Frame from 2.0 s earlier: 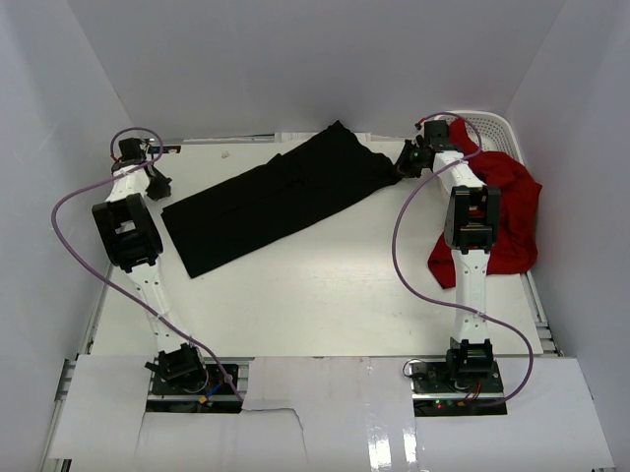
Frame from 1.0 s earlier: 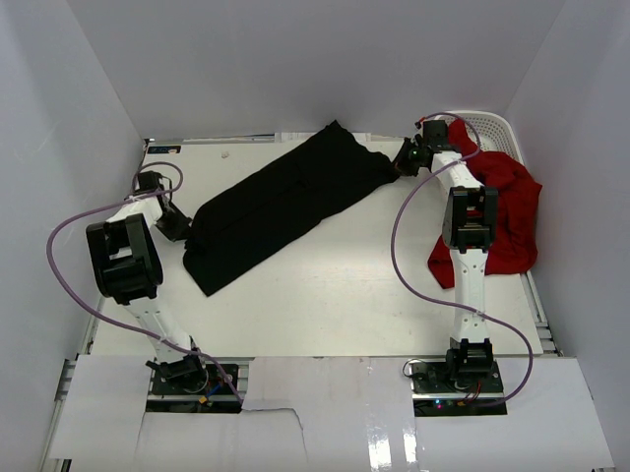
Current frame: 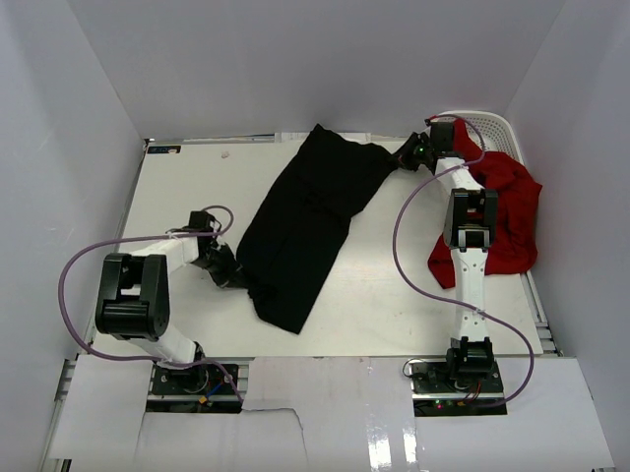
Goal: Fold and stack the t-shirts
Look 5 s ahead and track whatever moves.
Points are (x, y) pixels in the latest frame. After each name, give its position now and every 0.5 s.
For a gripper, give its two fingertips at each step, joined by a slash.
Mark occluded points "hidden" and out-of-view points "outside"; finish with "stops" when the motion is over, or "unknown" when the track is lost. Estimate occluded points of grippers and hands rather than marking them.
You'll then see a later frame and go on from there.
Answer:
black t-shirt: (309, 222) (312, 226) (314, 229) (314, 229) (314, 229) (314, 229) (318, 233) (332, 245) (330, 247) (320, 245) (320, 245)
robot's left gripper: (249, 287)/(249, 287) (263, 348)/(263, 348) (261, 258)/(261, 258) (272, 213)/(272, 213) (279, 216)/(279, 216) (278, 233)/(278, 233) (280, 237)/(280, 237) (307, 270)/(307, 270) (304, 271)/(304, 271) (286, 260)/(286, 260) (290, 234)/(290, 234)
robot's right gripper: (388, 159)/(388, 159) (392, 146)/(392, 146) (374, 160)/(374, 160) (348, 199)/(348, 199) (350, 185)/(350, 185) (358, 191)/(358, 191) (362, 187)/(362, 187) (361, 181)/(361, 181) (356, 179)/(356, 179) (354, 179)/(354, 179) (352, 165)/(353, 165)

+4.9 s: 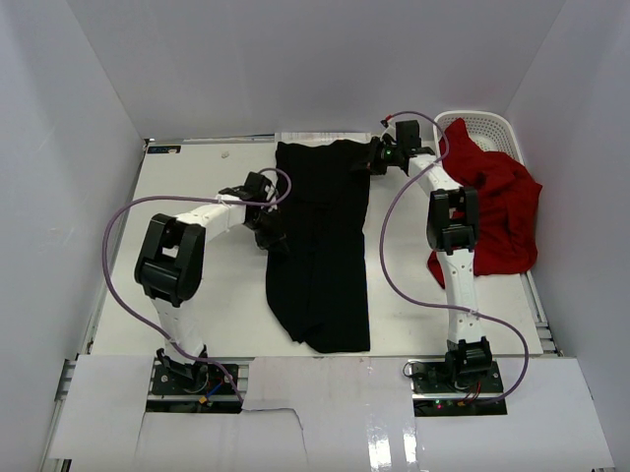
robot's left gripper: (288, 252)/(288, 252) (292, 197)/(293, 196) (288, 271)/(290, 271) (276, 269)/(293, 266) (248, 257)/(273, 249) (230, 257)/(256, 247) (225, 258)/(251, 247) (224, 261)/(250, 250) (230, 267)/(256, 257) (237, 288)/(262, 278) (251, 320)/(271, 308)
robot's right gripper: (352, 169)/(352, 169) (353, 157)/(357, 157) (353, 303)/(359, 302) (336, 332)/(345, 333) (318, 323)/(326, 325) (307, 324)/(313, 325) (289, 320)/(289, 320) (282, 345)/(282, 345) (296, 343)/(296, 343) (302, 342)/(312, 340) (339, 324)/(348, 323)

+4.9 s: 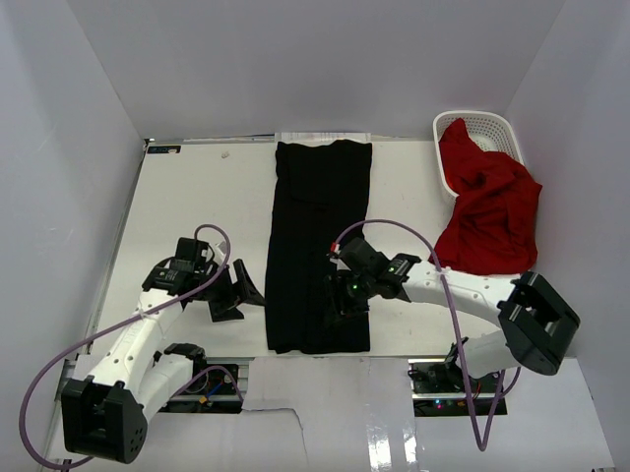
robot's left gripper: (245, 315)/(266, 302) (270, 327)/(290, 317) (277, 316)/(297, 307) (284, 318)/(303, 308) (266, 331)/(290, 323) (266, 333)/(288, 322) (261, 354)/(282, 337) (270, 351)/(287, 331) (273, 349)/(278, 343) (271, 330)/(281, 323) (270, 342)/(287, 329)
robot's right gripper: (324, 324)/(333, 323) (355, 329)/(364, 329) (360, 330)/(367, 330) (362, 329)/(368, 330) (362, 329)/(368, 330) (362, 329)/(368, 330) (363, 328)/(369, 329) (364, 328)/(370, 329) (366, 327)/(372, 328) (366, 327)/(373, 328) (370, 328)/(380, 329)

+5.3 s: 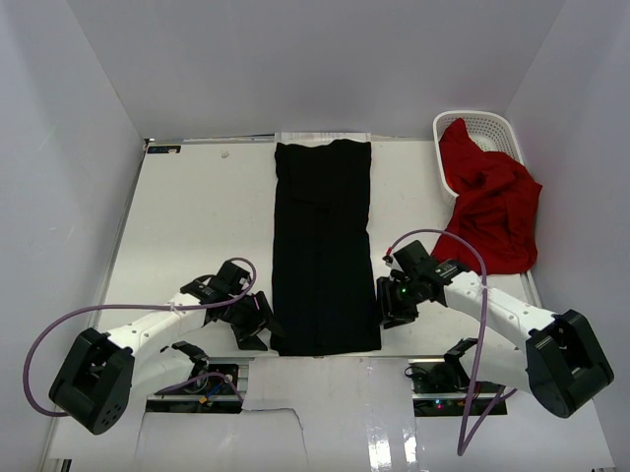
black t-shirt: (324, 251) (324, 251) (324, 251) (324, 251) (324, 251) (324, 251) (325, 244) (324, 234) (323, 223) (323, 216) (323, 209)
robot's left gripper: (267, 348)/(285, 335) (272, 350)/(288, 336) (276, 348)/(290, 335) (276, 350)/(289, 338) (279, 351)/(284, 346) (282, 350)/(284, 347) (290, 330)/(290, 330) (293, 319)/(293, 319) (290, 275)/(290, 275) (287, 240)/(287, 240) (288, 214)/(288, 214)
robot's right gripper: (373, 325)/(383, 326) (376, 343)/(387, 345) (367, 345)/(372, 347) (372, 336)/(378, 339) (374, 338)/(374, 338) (375, 338)/(375, 338) (371, 327)/(371, 327) (367, 312)/(367, 312) (367, 279)/(367, 279) (363, 245)/(363, 245) (360, 220)/(360, 220)

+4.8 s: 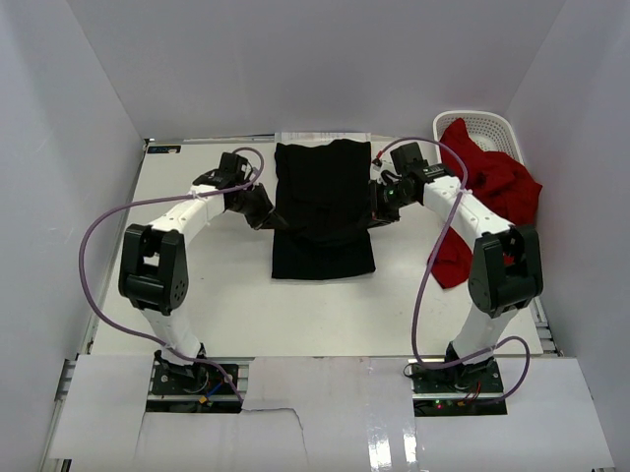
black t-shirt: (323, 211) (323, 207) (323, 204) (323, 202) (323, 201) (323, 201) (323, 201) (323, 201) (322, 199) (324, 193) (327, 189)
robot's left gripper: (287, 226)/(287, 226) (289, 200)/(289, 200) (289, 196)/(289, 196) (290, 195)/(290, 195) (290, 191)/(291, 190) (280, 172)/(291, 163) (281, 183)/(281, 183) (302, 228)/(302, 228) (307, 250)/(307, 250) (302, 268)/(302, 268) (296, 239)/(301, 236)
robot's right gripper: (359, 227)/(359, 227) (360, 207)/(360, 207) (360, 198)/(360, 198) (359, 197)/(359, 197) (360, 195)/(360, 195) (357, 185)/(363, 187) (341, 176)/(342, 176) (302, 198)/(302, 198) (294, 206)/(294, 206) (296, 192)/(296, 192) (300, 191)/(300, 191)

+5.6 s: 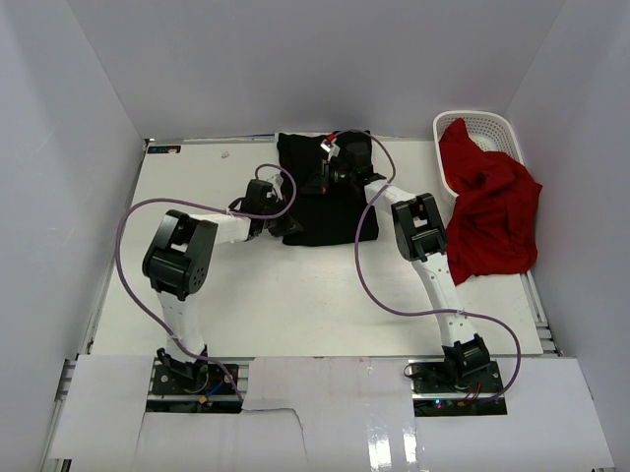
black t-shirt: (327, 189) (325, 192) (323, 197) (319, 207) (310, 222) (307, 225) stops
robot's left gripper: (303, 229)/(303, 229) (297, 237)/(297, 237) (291, 254)/(291, 254) (287, 266)/(287, 266) (273, 281)/(273, 281) (264, 279)/(264, 279) (273, 274)/(273, 274) (326, 253)/(326, 253) (346, 249)/(346, 249) (348, 256)/(348, 256) (346, 265)/(346, 265)
robot's right gripper: (299, 191)/(299, 191) (299, 190)/(299, 190) (301, 183)/(302, 183) (303, 171)/(305, 171) (334, 200)/(347, 199) (358, 274)/(376, 277) (350, 278)/(362, 282) (344, 277)/(352, 280) (341, 275)/(349, 278) stops

